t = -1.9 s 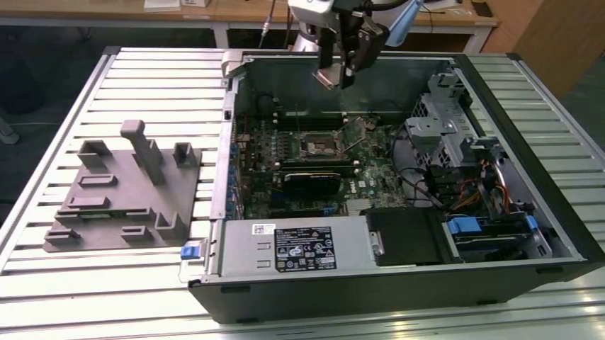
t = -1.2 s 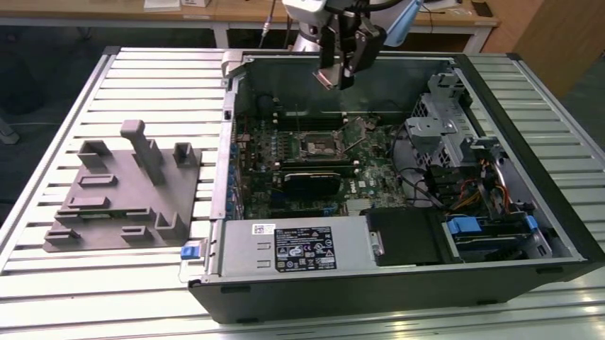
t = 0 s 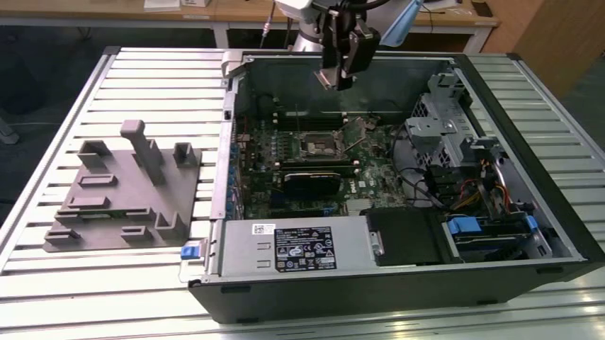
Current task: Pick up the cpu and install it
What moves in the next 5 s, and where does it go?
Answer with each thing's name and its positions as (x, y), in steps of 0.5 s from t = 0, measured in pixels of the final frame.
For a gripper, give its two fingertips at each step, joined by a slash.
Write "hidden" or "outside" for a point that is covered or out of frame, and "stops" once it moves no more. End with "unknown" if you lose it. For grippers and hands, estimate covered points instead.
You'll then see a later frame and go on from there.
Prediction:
silver CPU chip: (335, 76) (335, 76) (336, 77) (337, 77) (336, 80) (335, 83) (334, 85) (334, 88) (333, 90) stops
gripper: (341, 97)/(329, 78) (341, 97)/(330, 78) (340, 97)/(331, 78) (339, 98)/(332, 79) (338, 99)/(332, 80) (337, 103)/(331, 84) (335, 106)/(329, 87) (335, 107)/(329, 88) stops

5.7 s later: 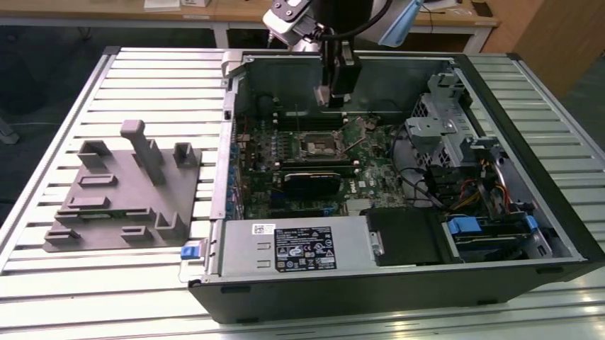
silver CPU chip: (332, 95) (332, 98) (331, 101) (330, 104) (330, 107) (329, 110) (329, 112) stops
gripper: (334, 114)/(328, 95) (333, 116)/(328, 97) (333, 119)/(327, 100) (332, 122)/(327, 103) (331, 126)/(326, 107) (331, 128)/(326, 109) (331, 131)/(326, 112) stops

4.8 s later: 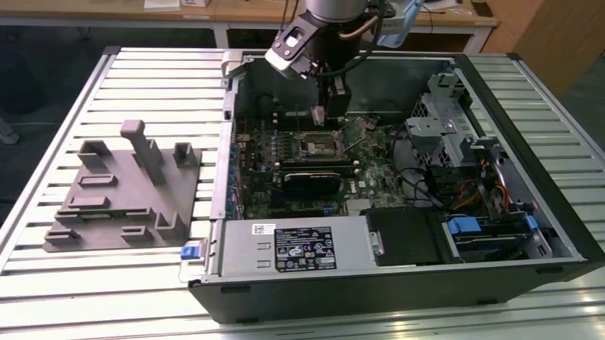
silver CPU chip: (326, 115) (325, 116) (325, 117) (324, 119) (324, 122) (323, 125) (323, 127) (323, 130) (322, 133) stops
gripper: (328, 131)/(323, 113) (327, 132)/(323, 114) (326, 134)/(323, 116) (325, 135)/(322, 118) (325, 137)/(321, 120) (324, 140)/(320, 123) (324, 141)/(320, 124) (323, 143)/(319, 126) (322, 146)/(319, 129) (322, 148)/(318, 132) (321, 151)/(318, 134)

